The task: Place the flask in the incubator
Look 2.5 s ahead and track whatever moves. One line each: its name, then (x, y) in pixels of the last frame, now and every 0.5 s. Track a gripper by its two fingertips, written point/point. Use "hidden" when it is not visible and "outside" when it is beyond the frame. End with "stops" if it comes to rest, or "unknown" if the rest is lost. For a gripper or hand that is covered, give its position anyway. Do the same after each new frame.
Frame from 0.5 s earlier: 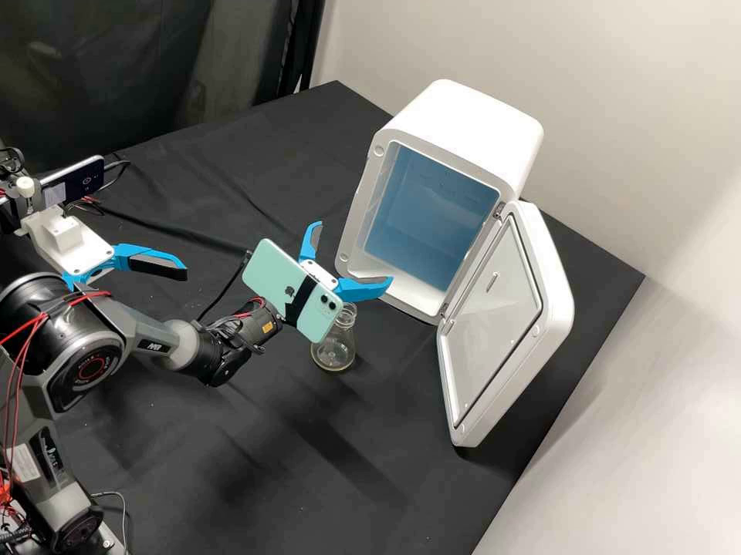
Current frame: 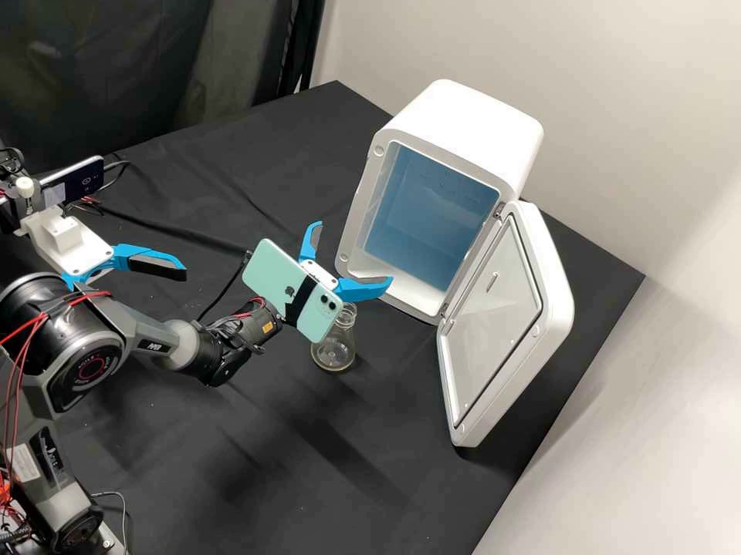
left gripper: (185, 273)/(113, 328) (153, 306)/(81, 359) (170, 303)/(100, 355) (196, 289)/(130, 341) (211, 268)/(154, 322) (220, 256)/(169, 311)

